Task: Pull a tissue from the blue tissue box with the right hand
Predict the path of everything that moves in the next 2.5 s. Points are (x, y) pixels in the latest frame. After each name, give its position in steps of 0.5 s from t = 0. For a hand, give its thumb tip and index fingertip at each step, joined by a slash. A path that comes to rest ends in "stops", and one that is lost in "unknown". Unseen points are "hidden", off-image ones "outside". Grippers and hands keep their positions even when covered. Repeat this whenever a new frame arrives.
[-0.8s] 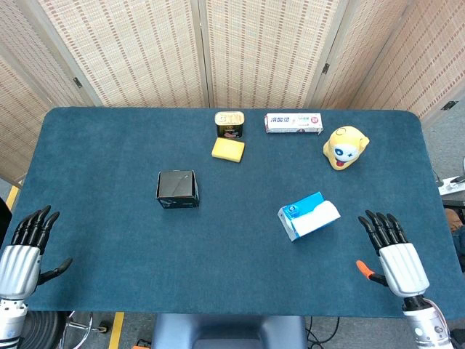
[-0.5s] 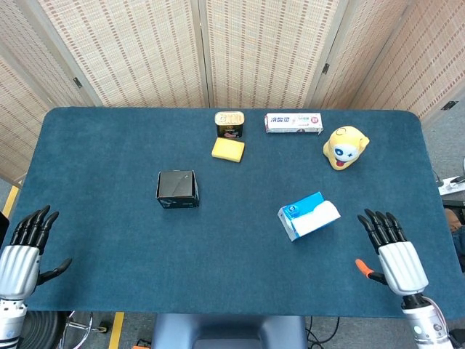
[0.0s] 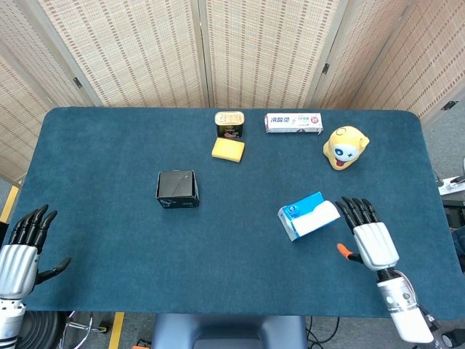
white tissue: (316, 219) (315, 221) (317, 224) (325, 237) (325, 260) (336, 270)
right robot hand: (338, 245)/(337, 203) (330, 237)/(327, 210) (328, 233)/(324, 215) (341, 247)/(337, 227) (341, 268)/(338, 251) (348, 265)/(346, 227)

